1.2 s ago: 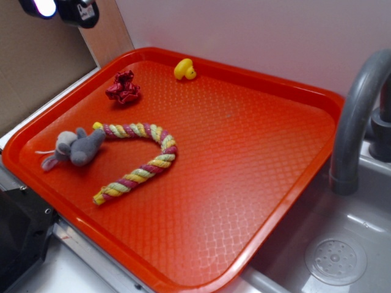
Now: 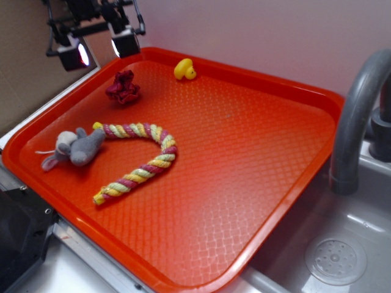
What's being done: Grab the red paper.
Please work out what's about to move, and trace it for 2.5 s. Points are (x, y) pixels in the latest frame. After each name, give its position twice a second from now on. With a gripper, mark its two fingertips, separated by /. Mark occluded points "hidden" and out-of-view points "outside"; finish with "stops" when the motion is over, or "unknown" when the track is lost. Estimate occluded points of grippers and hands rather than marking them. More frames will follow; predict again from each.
crumpled red paper: (123, 88) (125, 88) (126, 89) (125, 85) (118, 64) (107, 42)
robot's right gripper: (83, 64)/(124, 54) (104, 86)/(141, 76) (112, 99)/(146, 88) (113, 97)/(144, 89) (108, 69)/(133, 69) (99, 31)/(119, 33)

